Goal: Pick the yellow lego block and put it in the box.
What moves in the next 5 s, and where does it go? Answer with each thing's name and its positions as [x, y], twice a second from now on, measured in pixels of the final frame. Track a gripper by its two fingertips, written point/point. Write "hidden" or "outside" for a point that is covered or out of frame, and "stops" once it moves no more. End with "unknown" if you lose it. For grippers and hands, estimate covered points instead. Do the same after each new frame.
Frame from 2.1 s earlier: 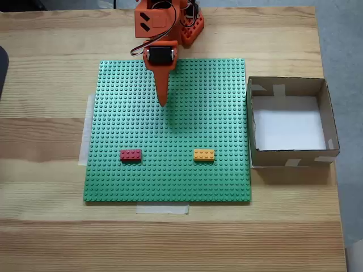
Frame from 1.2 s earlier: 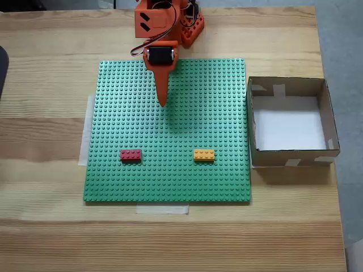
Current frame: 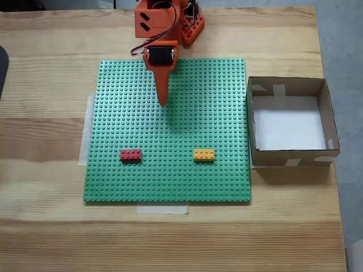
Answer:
orange robot gripper: [162, 105]/[163, 103] [162, 105]/[163, 103] [162, 105]/[163, 103] [163, 99]/[163, 97] [164, 94]/[164, 91] [170, 104]/[170, 101] [180, 119]/[179, 114] [187, 134]/[185, 124] [193, 148]/[192, 135] [200, 163]/[198, 145] [204, 167]/[201, 146]

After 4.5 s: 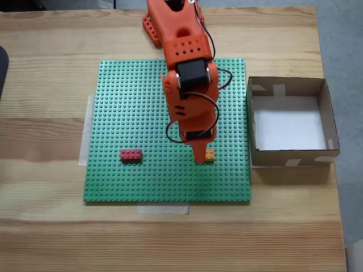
yellow lego block: [204, 155] [204, 155] [204, 155] [204, 155] [204, 153] [204, 151] [204, 147] [225, 120] [252, 101] [279, 86] [290, 96]
orange robot gripper: [200, 163]/[198, 145] [204, 167]/[201, 146] [207, 171]/[204, 147] [206, 173]/[203, 148] [202, 162]/[201, 148] [202, 159]/[201, 147] [203, 155]/[202, 143] [225, 126]/[222, 116] [255, 106]/[249, 98] [285, 89]/[276, 83] [298, 100]/[286, 94]

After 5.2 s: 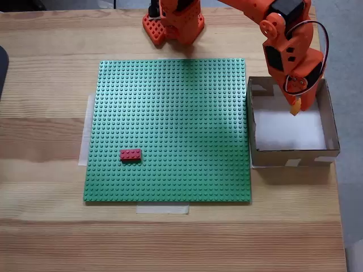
yellow lego block: [297, 106] [299, 123] stops
orange robot gripper: [304, 110]/[293, 104] [306, 128]/[294, 121] [305, 128]/[294, 122] [304, 128]/[293, 122] [304, 128]/[288, 120] [306, 129]/[291, 120] [285, 125]/[274, 119] [258, 121]/[251, 116] [226, 117]/[224, 113] [178, 112]/[178, 109] [164, 106]/[164, 104]

